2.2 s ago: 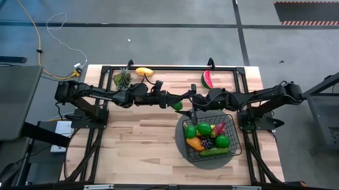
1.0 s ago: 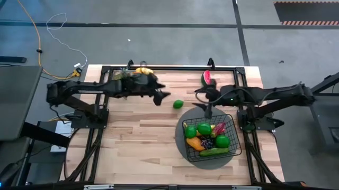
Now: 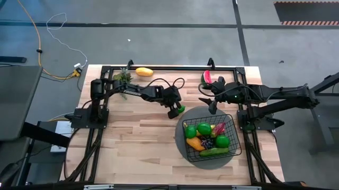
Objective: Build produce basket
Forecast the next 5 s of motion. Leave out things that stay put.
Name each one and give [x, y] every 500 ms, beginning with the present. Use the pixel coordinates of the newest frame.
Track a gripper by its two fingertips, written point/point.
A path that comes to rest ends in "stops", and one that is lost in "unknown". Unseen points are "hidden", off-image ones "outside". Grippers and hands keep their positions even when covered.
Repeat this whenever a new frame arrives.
small green lime: [180, 109] [180, 109] [180, 109] [180, 109] [179, 103] [173, 93] [171, 91] [169, 91] [170, 93] stops
robot's left gripper: [176, 102]/[179, 112] [179, 102]/[182, 112] [179, 105]/[182, 114] [180, 106]/[182, 114] [179, 103]/[181, 109] [177, 90]/[180, 94] [172, 91]/[175, 93] [173, 91]/[175, 92] [174, 91]/[175, 90] [176, 92]/[177, 91] [177, 93]/[177, 91]
robot's right gripper: [199, 98]/[202, 88] [198, 98]/[202, 89] [198, 98]/[202, 89] [198, 98]/[202, 89] [198, 98]/[202, 89] [187, 98]/[190, 88] [184, 101]/[185, 90] [179, 100]/[182, 84] [179, 103]/[179, 87] [173, 101]/[176, 86] [169, 99]/[172, 84]

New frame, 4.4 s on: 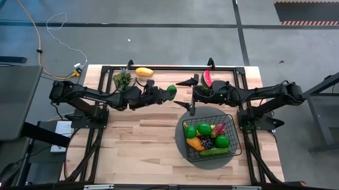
small green lime: [171, 92] [171, 93] [172, 93] [172, 93] [172, 92] [172, 91] [180, 91] [193, 93] [203, 94] stops
robot's left gripper: [176, 93]/[177, 92] [177, 92]/[177, 91] [177, 93]/[177, 92] [177, 94]/[177, 92] [177, 93]/[177, 92] [177, 92]/[178, 93] [174, 85]/[174, 87] [154, 76]/[157, 82] [146, 87]/[149, 95] [147, 88]/[149, 99] [150, 96]/[150, 107]
robot's right gripper: [174, 101]/[176, 85] [170, 100]/[173, 84] [166, 100]/[169, 85] [166, 100]/[170, 84] [167, 98]/[170, 85] [167, 97]/[170, 84] [176, 94]/[180, 82] [197, 96]/[200, 85] [199, 98]/[201, 88] stops

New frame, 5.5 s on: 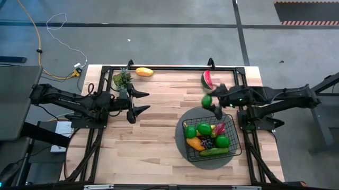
small green lime: [207, 101] [216, 120] hidden hidden hidden [225, 131] stops
robot's left gripper: [150, 95]/[150, 106] [150, 95]/[150, 106] [150, 95]/[150, 106] [150, 95]/[150, 106] [149, 95]/[150, 106] [141, 89]/[142, 101] [139, 84]/[141, 94] [142, 86]/[145, 96] [142, 84]/[145, 95] [142, 82]/[145, 93] [142, 82]/[145, 92]
robot's right gripper: [202, 106]/[204, 96] [219, 135]/[223, 128] [215, 131]/[222, 126] [214, 132]/[222, 127] [214, 131]/[225, 126] [211, 123]/[222, 118] [209, 106]/[216, 95] [196, 94]/[200, 83] [196, 93]/[200, 81] [196, 89]/[201, 78] [202, 78]/[214, 74]

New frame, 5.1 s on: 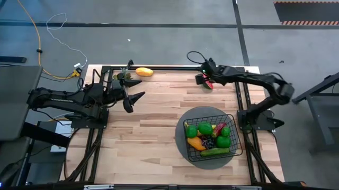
watermelon slice: [207, 80] [207, 80] [207, 80] [207, 80] [207, 80] [208, 80] [207, 82] [198, 89] [196, 84] [196, 85] [198, 90]
robot's left gripper: [142, 82]/[145, 92] [142, 81]/[145, 92] [142, 81]/[145, 92] [142, 82]/[145, 92] [142, 82]/[145, 92] [142, 82]/[145, 92] [142, 82]/[145, 92] [145, 84]/[147, 93] [152, 90]/[152, 99] stops
robot's right gripper: [201, 79]/[213, 76] [202, 81]/[214, 79] [202, 81]/[213, 81] [202, 83]/[213, 83] [202, 83]/[212, 83] [203, 83]/[212, 83] [201, 87]/[208, 84] [193, 94]/[195, 88] [193, 93]/[193, 84] stops

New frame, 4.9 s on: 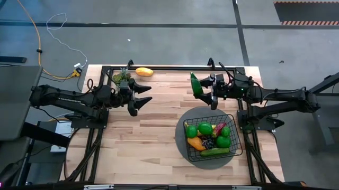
watermelon slice: [196, 85] [206, 112] [211, 125] [215, 138] [217, 141] [218, 143] [221, 146] stops
robot's right gripper: [193, 94]/[193, 84] [205, 118]/[205, 108] [220, 148]/[216, 136] [219, 147]/[218, 136] [221, 148]/[219, 136] [222, 149]/[220, 137] [221, 152]/[220, 136] [220, 126]/[224, 113] [226, 106]/[229, 97] [206, 107]/[206, 98] [193, 98]/[193, 87]

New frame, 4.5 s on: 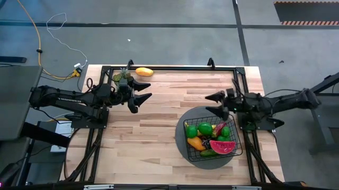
robot's left gripper: [151, 85]/[152, 94] [151, 85]/[152, 94] [151, 84]/[152, 94] [151, 84]/[152, 94] [149, 81]/[152, 89] [149, 64]/[156, 71] [146, 65]/[152, 71] [144, 67]/[149, 74] [141, 71]/[145, 78] [141, 72]/[144, 79] [149, 67]/[153, 72]
robot's right gripper: [206, 107]/[206, 98] [193, 98]/[193, 87] [193, 99]/[193, 85] [193, 97]/[193, 85] [193, 99]/[193, 86] [192, 98]/[194, 86] [192, 98]/[194, 87] [192, 95]/[195, 86] stops

